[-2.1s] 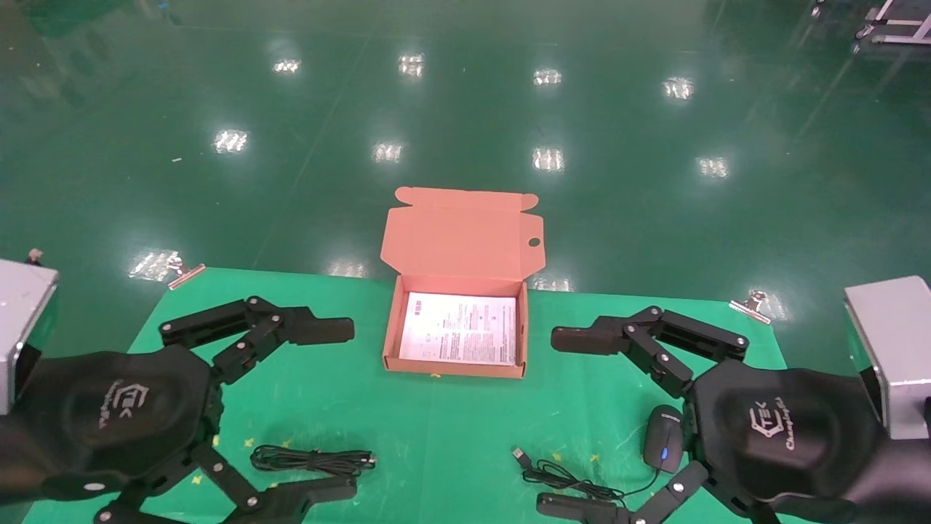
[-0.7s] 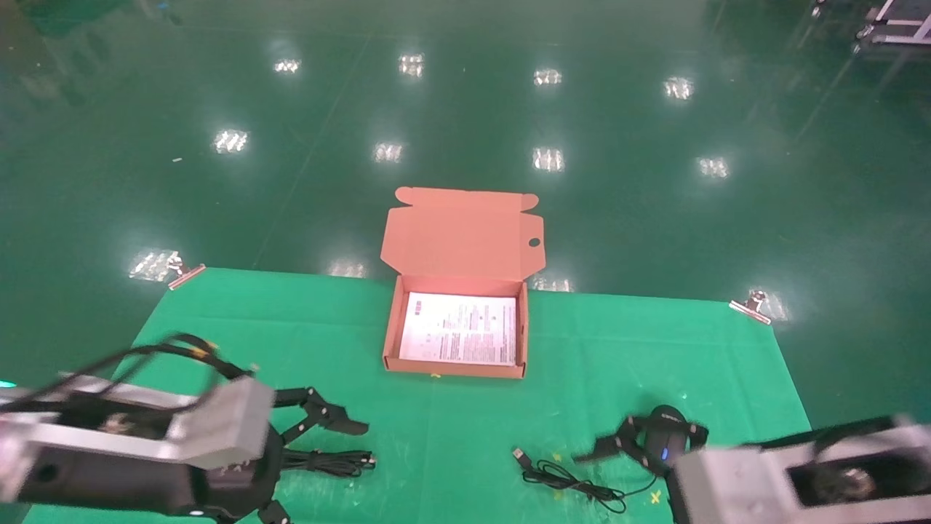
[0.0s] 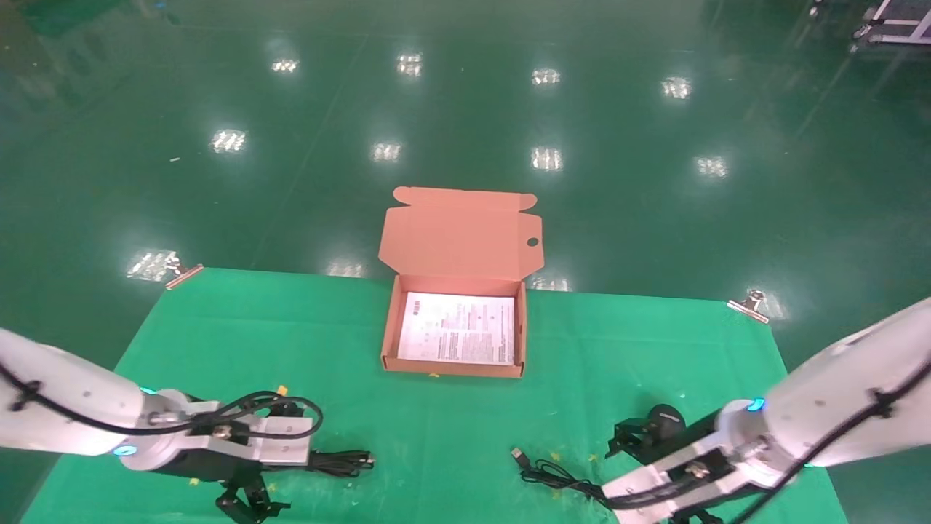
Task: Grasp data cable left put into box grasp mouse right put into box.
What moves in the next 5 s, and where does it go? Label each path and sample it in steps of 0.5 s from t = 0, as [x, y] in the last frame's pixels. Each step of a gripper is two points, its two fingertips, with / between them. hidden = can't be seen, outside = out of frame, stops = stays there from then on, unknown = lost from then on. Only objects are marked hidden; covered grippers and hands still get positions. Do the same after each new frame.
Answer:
black coiled data cable: [313, 460] [313, 460] [313, 460] [313, 460] [314, 458] [317, 450] [301, 380] [287, 264] [327, 145] [306, 133] [242, 148]
black wired mouse: [663, 438] [663, 438] hidden hidden hidden hidden hidden [600, 303] [462, 154] [463, 172] [443, 256]
robot's left gripper: [289, 506]/[301, 441] [303, 489]/[307, 432] [299, 486]/[301, 431] [296, 485]/[297, 432] [299, 479]/[300, 439] [301, 468]/[302, 451] [284, 420]/[285, 412] [275, 278]/[275, 271] [302, 166]/[300, 158] [269, 150]/[267, 142] [206, 165]/[204, 157]
robot's right gripper: outside/[608, 477] [599, 521]/[575, 460] [594, 510]/[572, 453] [599, 507]/[578, 452] [594, 502]/[578, 459] [587, 491]/[580, 471] [595, 425]/[593, 419] [566, 227]/[566, 222] [458, 82]/[457, 75] [436, 89]/[435, 82] [422, 191]/[421, 186]

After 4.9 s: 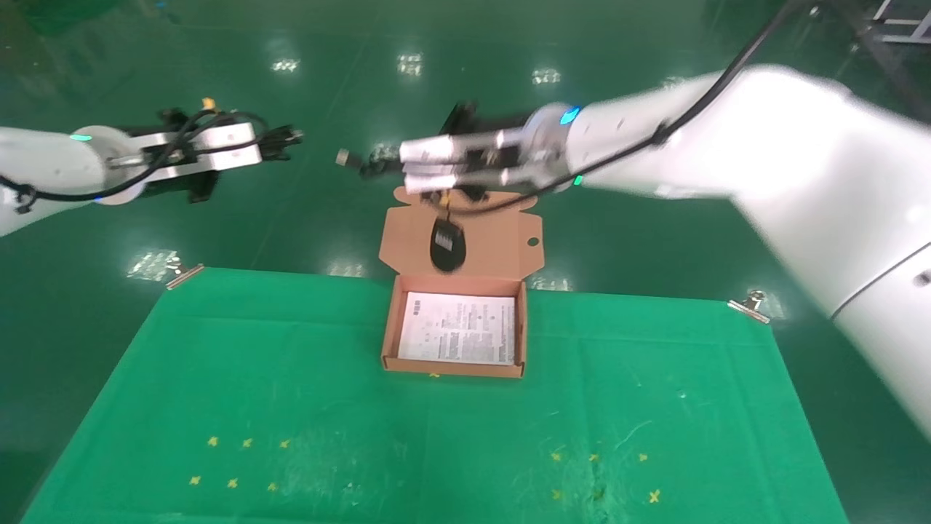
black coiled data cable: [243, 147] [237, 150] [234, 151] [271, 173] [332, 210] [399, 251] [452, 291] [467, 312] [449, 323] stops
black wired mouse: [448, 245] [421, 300] [423, 334] [433, 343] stops
robot's left gripper: [214, 163]/[212, 155] [199, 167]/[197, 159] [198, 167]/[196, 160] [201, 168]/[199, 161] [284, 204]/[283, 197] [382, 259]/[381, 253] [443, 299]/[444, 293] [453, 310]/[454, 303] [447, 269]/[447, 250] [424, 192]/[415, 150] [425, 252]/[401, 202]
robot's right gripper: [426, 171]/[425, 165] [404, 246]/[403, 241] [435, 290]/[436, 286] [455, 313]/[456, 308] [476, 297]/[478, 284] [544, 280]/[550, 245] [592, 288]/[600, 234] [603, 287]/[611, 228] [605, 224]/[617, 163] [614, 111]/[634, 40] [580, 223]/[606, 166]

